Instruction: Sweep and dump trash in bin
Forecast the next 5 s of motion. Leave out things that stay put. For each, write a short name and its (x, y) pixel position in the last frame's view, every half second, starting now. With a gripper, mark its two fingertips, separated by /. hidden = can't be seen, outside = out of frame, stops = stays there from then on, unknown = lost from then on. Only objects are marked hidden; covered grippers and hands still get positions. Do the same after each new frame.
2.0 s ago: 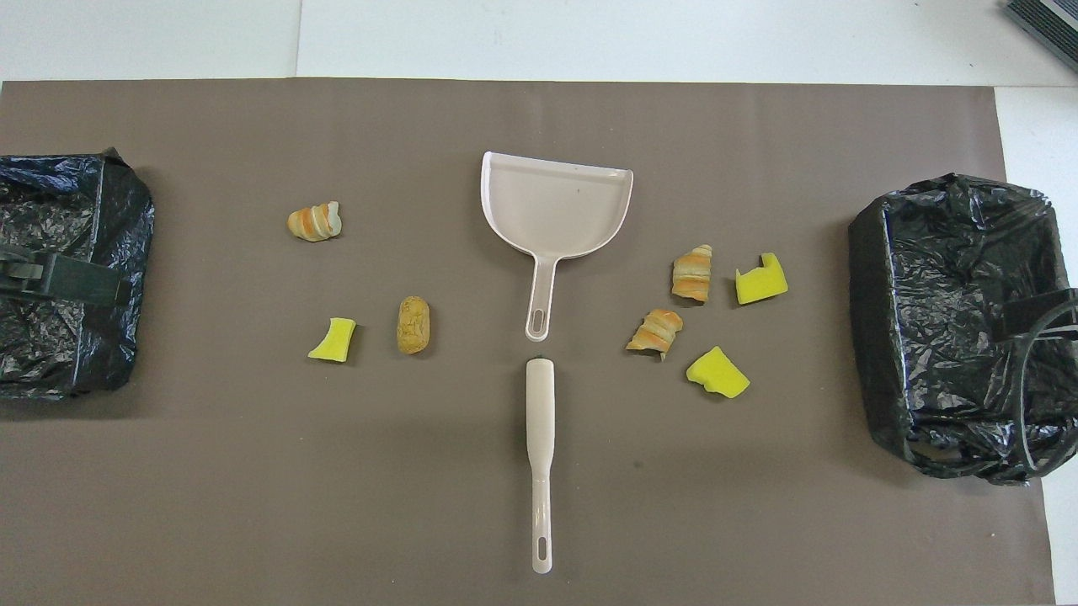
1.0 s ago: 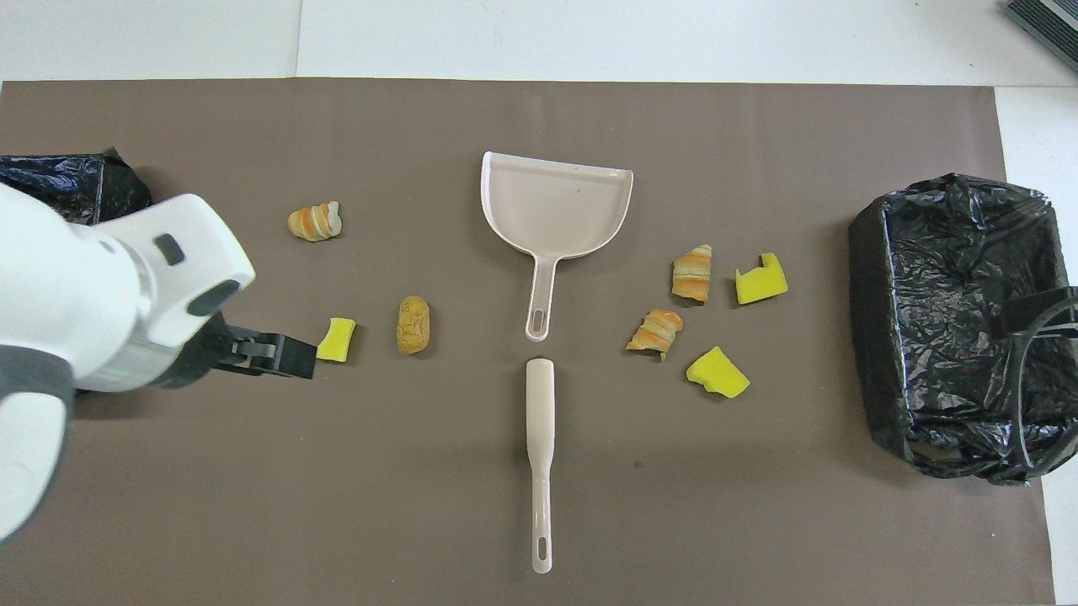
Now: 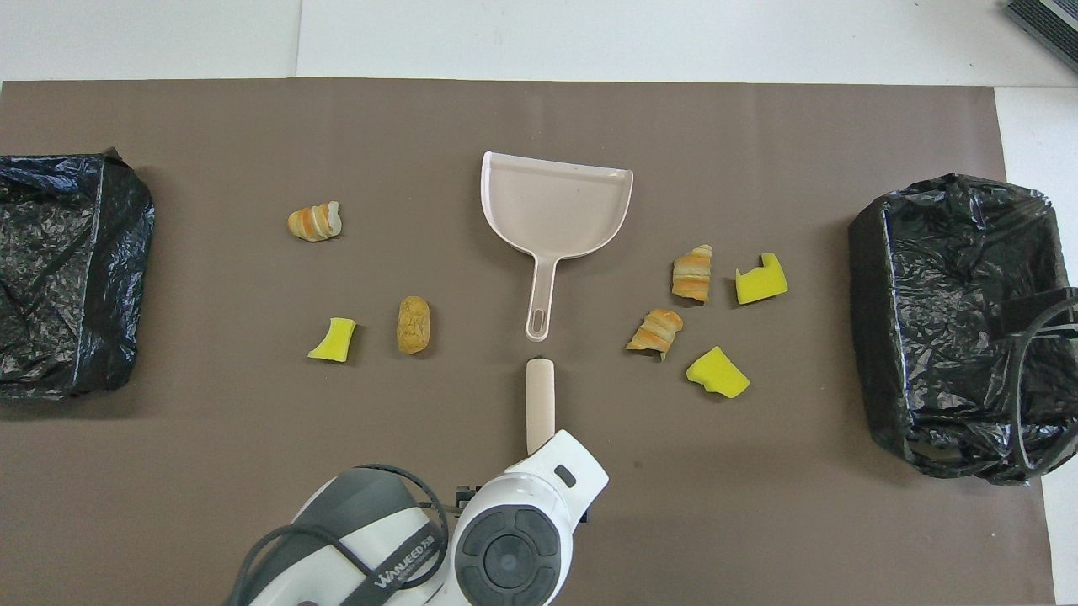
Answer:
beige hand brush: (541, 461) (541, 461) (540, 461) (505, 441) (419, 390) (362, 344) (293, 253) (251, 191) (252, 190) (260, 230) (268, 301)
striped croissant piece: (315, 222) (315, 222) (315, 222) (315, 222) (315, 222) (315, 222) (315, 222) (315, 222) (315, 222) (317, 241) (326, 310)
yellow sponge piece: (334, 342) (334, 342) (334, 342) (333, 342) (329, 339) hidden (318, 340) (318, 340) (318, 340) (319, 345) (320, 363)
brown oval bread roll: (413, 325) (413, 325) (413, 325) (411, 325) (368, 321) hidden (340, 313) (340, 313) (340, 313) (343, 322) (355, 354)
robot's left gripper: (561, 493)/(491, 491) (569, 502)/(505, 500) (557, 517)/(516, 514) (515, 489)/(497, 490) (433, 427)/(415, 430) (380, 399)/(362, 402) (291, 312)/(272, 310) (211, 231)/(195, 220) (200, 219)/(189, 205) (195, 243)/(190, 227) (201, 332)/(195, 316)
robot's right gripper: outside/(1002, 325) (1053, 336)/(962, 332) (979, 310)/(896, 304) (929, 297)/(849, 288) (847, 291)/(771, 275) (719, 277)/(652, 253) (613, 279)/(551, 255) (582, 298)/(520, 283) (574, 306)/(512, 296) (576, 305)/(521, 297) (558, 299)/(537, 296)

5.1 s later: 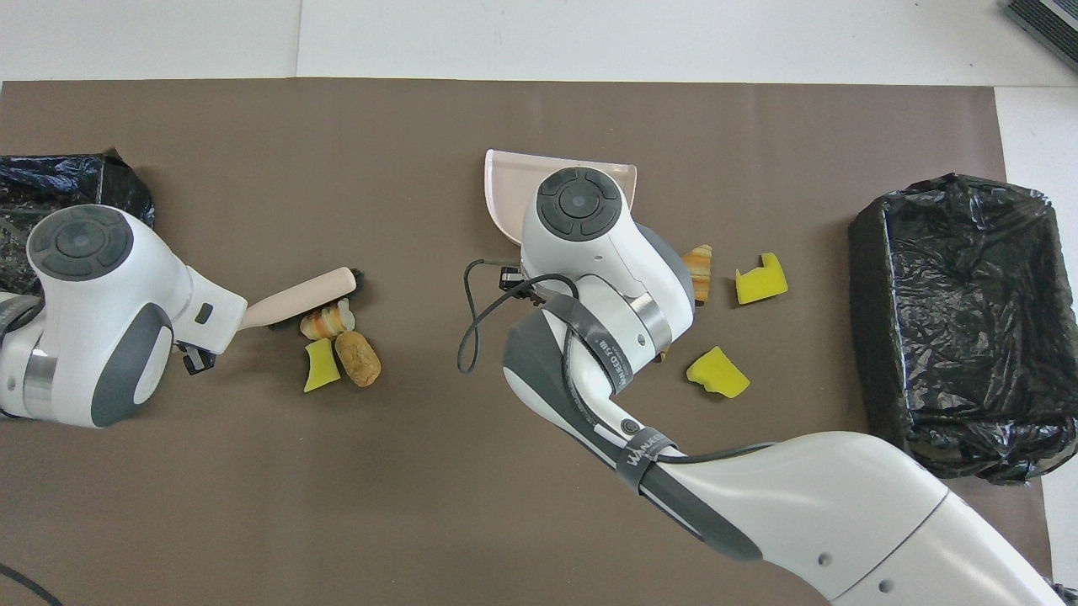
beige dustpan: (558, 215) (562, 233) (550, 307) (519, 356) (504, 369) (502, 375) (506, 371) stops
beige hand brush: (269, 311) (245, 347) (231, 388) (262, 405) (319, 409) (387, 422) (431, 431) (390, 377) (378, 343) (423, 382) (448, 405)
striped croissant piece: (327, 320) (334, 328) (334, 328) (334, 328) (364, 323) (408, 315) (429, 311) (429, 311) (429, 311) (471, 330) (500, 338)
yellow sponge piece: (320, 365) (322, 374) (322, 374) (322, 374) (357, 377) (418, 385) (475, 400) (470, 393) (468, 391) (468, 391) hidden
brown oval bread roll: (357, 359) (364, 369) (364, 369) (364, 369) (391, 370) (439, 370) (487, 363) (488, 360) (487, 357) (499, 362) (527, 374)
robot's left gripper: (206, 344)/(199, 328) (196, 388)/(182, 375) (206, 448)/(186, 443) (270, 459)/(250, 460) (325, 449)/(307, 451) (406, 473)/(388, 474) (449, 497)/(430, 497) (376, 413)/(357, 413) (372, 391)/(355, 388) (421, 442)/(404, 438) (458, 456)/(439, 454)
robot's right gripper: (559, 296)/(537, 293) (600, 309)/(576, 313) (648, 380)/(629, 396) (630, 384)/(621, 406) (616, 381)/(610, 403) (606, 387)/(601, 408) stops

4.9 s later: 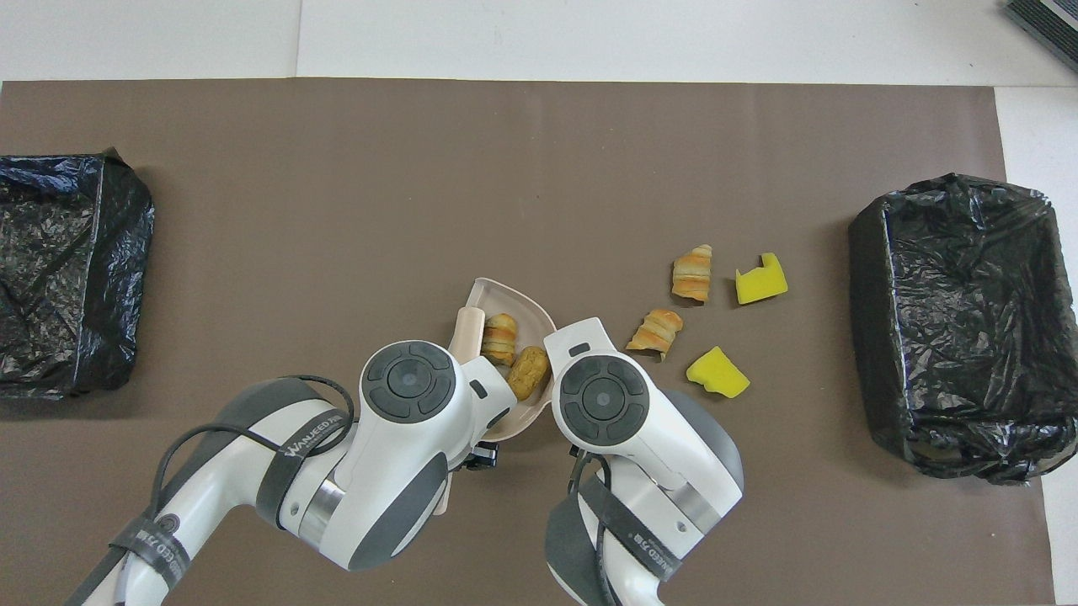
beige dustpan: (502, 364) (502, 364) (502, 359) (520, 327) (637, 284) (854, 291) (1019, 343) (1065, 344) (1032, 319) (1033, 315) (1048, 308)
beige hand brush: (455, 407) (405, 392) (353, 398) (333, 399) (357, 414) (443, 493) (485, 539) stops
striped croissant piece: (500, 338) (499, 338) (499, 333) (514, 297) (623, 250) (830, 257) (1006, 308) (1062, 310) (1013, 287) (942, 285) (920, 279)
yellow sponge piece: hidden (453, 372) (453, 367) (466, 330) (583, 281) (806, 290) (984, 347) (1039, 353) (996, 326) (921, 328) (913, 327)
brown oval bread roll: (527, 374) (524, 374) (524, 369) (541, 335) (657, 293) (870, 303) hidden hidden (1054, 316) (965, 349) (942, 397)
robot's left gripper: (456, 459)/(438, 456) (413, 446)/(393, 447) (363, 453)/(343, 455) (343, 448)/(324, 452) (360, 457)/(340, 459) (456, 543)/(437, 546) outside (507, 603)/(488, 604) (504, 548)/(448, 550) (365, 400)/(286, 398) (168, 345)/(68, 339)
robot's right gripper: (604, 390)/(596, 411) (604, 390)/(596, 411) (604, 390)/(596, 411) (615, 360)/(605, 381) (748, 312)/(738, 336) (966, 294)/(960, 320) outside outside outside outside outside

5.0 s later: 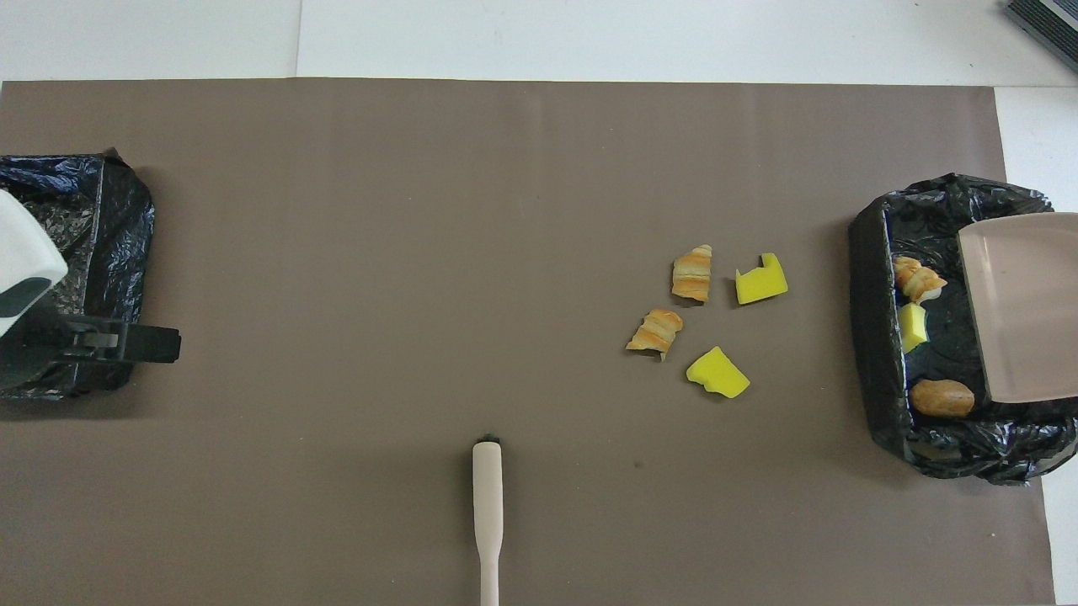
beige dustpan: (1048, 308) (1033, 271) (938, 175) (739, 158) (601, 190) (512, 218) (485, 230) stops
robot's left gripper: (168, 345)/(68, 339) (106, 321)/outside (104, 316)/outside (101, 313)/outside (96, 310)/outside (97, 310)/outside (98, 304)/outside (99, 290)/outside (104, 268)/outside (262, 257)/(174, 236) (456, 264)/(386, 255)
robot's right gripper: outside outside outside/(1066, 237) (813, 246)/(788, 259) (611, 277)/(588, 279) (519, 309)/(497, 309) (492, 322)/(471, 322) (508, 311)/(463, 311) (519, 335)/(449, 331) (513, 514)/(438, 517) (530, 593)/(462, 600)

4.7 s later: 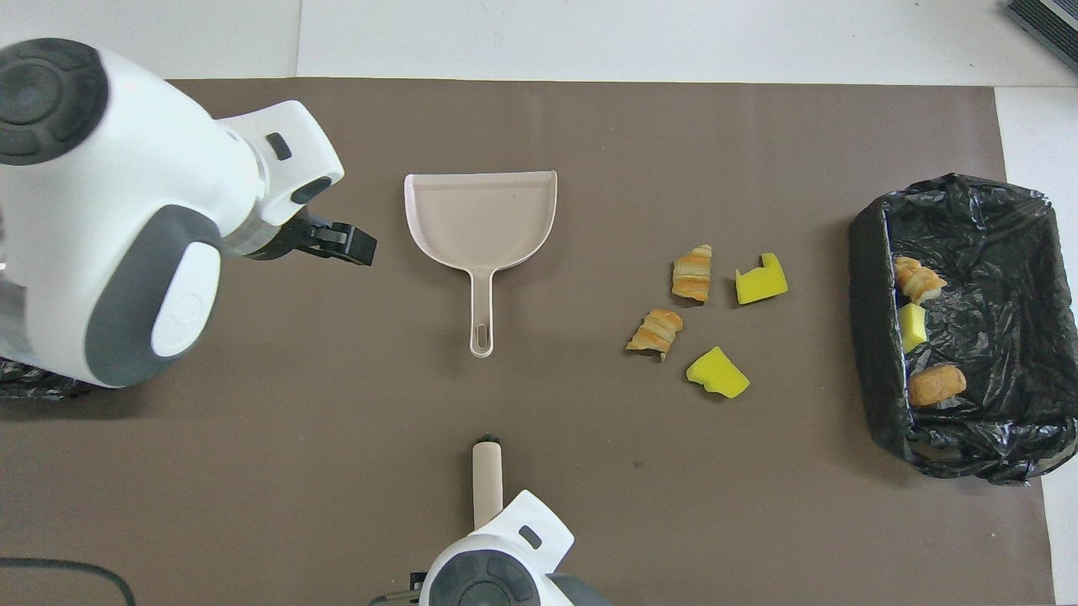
beige dustpan: (482, 232) (482, 232) (482, 232) (482, 232) (480, 229) (473, 220) (473, 245) (494, 285) (520, 320) (522, 329) (521, 333)
beige hand brush: (488, 537) (488, 537) (488, 537) (492, 536) (524, 528) (622, 504) (730, 410) (806, 315) (815, 296) (772, 319) (698, 346)
striped croissant piece: (692, 274) (692, 274) (692, 274) (692, 274) (692, 274) (692, 274) (692, 274) (692, 274) (692, 274) (688, 274) (635, 289)
striped croissant piece: (655, 333) (655, 333) (655, 333) (655, 333) (655, 333) (655, 333) (655, 333) (655, 333) (655, 333) (655, 333) (609, 356)
yellow sponge piece: (761, 281) (761, 281) (761, 281) (761, 281) (761, 281) (761, 281) (761, 281) (761, 281) (761, 281) (731, 295) (658, 320)
yellow sponge piece: (718, 374) (718, 374) (718, 374) (718, 374) (718, 374) (718, 374) (718, 374) (718, 374) (718, 374) (716, 374) (685, 390)
robot's left gripper: (361, 252)/(284, 234) (478, 279)/(413, 272) (500, 291)/(438, 290) (507, 296)/(445, 295) (497, 306)/(460, 305) (457, 295)/(437, 291) (409, 309)/(395, 292) (410, 321)/(401, 302) (435, 350)/(430, 329) (433, 358)/(428, 337) (431, 363)/(426, 342)
robot's right gripper: (522, 571)/(448, 576) (537, 596)/(471, 603) outside outside outside (644, 604)/(622, 604) (759, 477)/(738, 479) (838, 356)/(818, 361) (846, 342)/(827, 347) (800, 366)/(782, 370) (717, 399)/(701, 403)

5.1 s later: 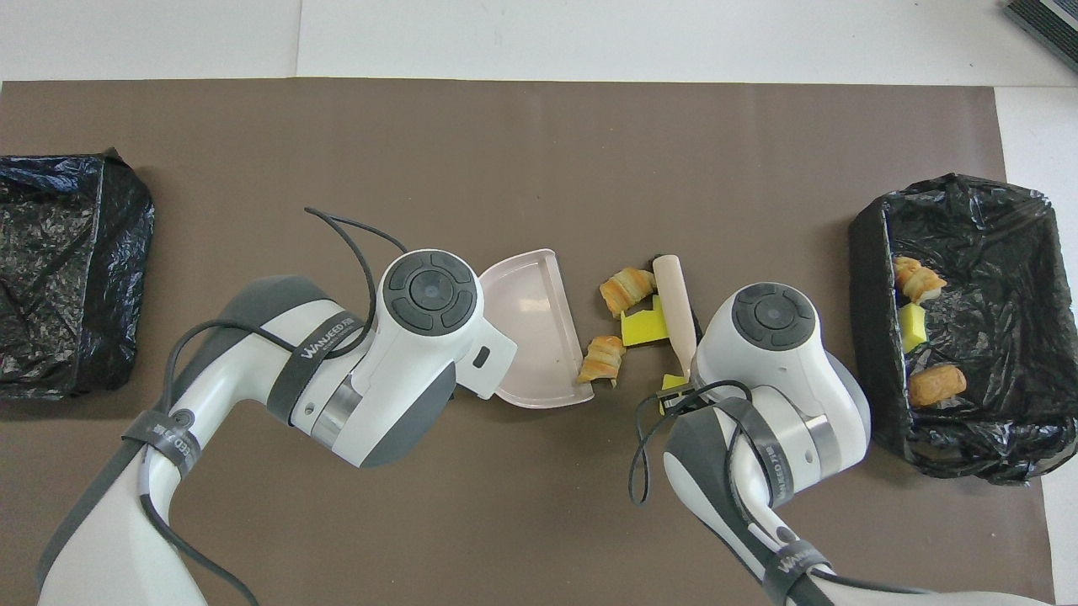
beige dustpan: (520, 333) (517, 332) (515, 332) (517, 342) (526, 370) (529, 385) (524, 387) (510, 374) (494, 358) stops
beige hand brush: (687, 350) (619, 374) (632, 376) (688, 410) (749, 452) (734, 456) (674, 442) (599, 434) (577, 429) (588, 432) (614, 428)
striped croissant piece: (627, 291) (563, 300) (519, 301) (505, 311) (517, 336) (521, 350) (517, 351) (500, 339) (482, 326) stops
striped croissant piece: (601, 360) (530, 373) (517, 366) (514, 374) (523, 399) (526, 414) (521, 416) (503, 408) (486, 396) (475, 390) (477, 388)
yellow sponge piece: (647, 323) (576, 340) (563, 339) (562, 349) (573, 377) (577, 394) (566, 395) (526, 380) (505, 370) (516, 382) (531, 376)
yellow sponge piece: (680, 392) hidden (679, 397) (679, 397) (680, 397) (672, 397) (642, 395) (561, 389) (527, 383) (534, 399) (540, 392)
robot's left gripper: (431, 363)/(425, 342) (428, 362)/(423, 341) (425, 363)/(420, 342) (423, 369)/(418, 348) (437, 396)/(433, 374) (437, 414)/(434, 392) (433, 414)/(430, 392) (421, 403)/(417, 381) (402, 386)/(398, 365) (389, 379)/(385, 358) (389, 380)/(386, 359)
robot's right gripper: (704, 405)/(687, 408) (625, 435)/(609, 437) (612, 439)/(595, 442) (718, 475)/(698, 479) (789, 537)/(768, 538) (748, 529)/(730, 529) (673, 502)/(657, 500) (589, 498)/(573, 497) (579, 494)/(563, 495) (609, 499)/(592, 504) (644, 496)/(627, 503)

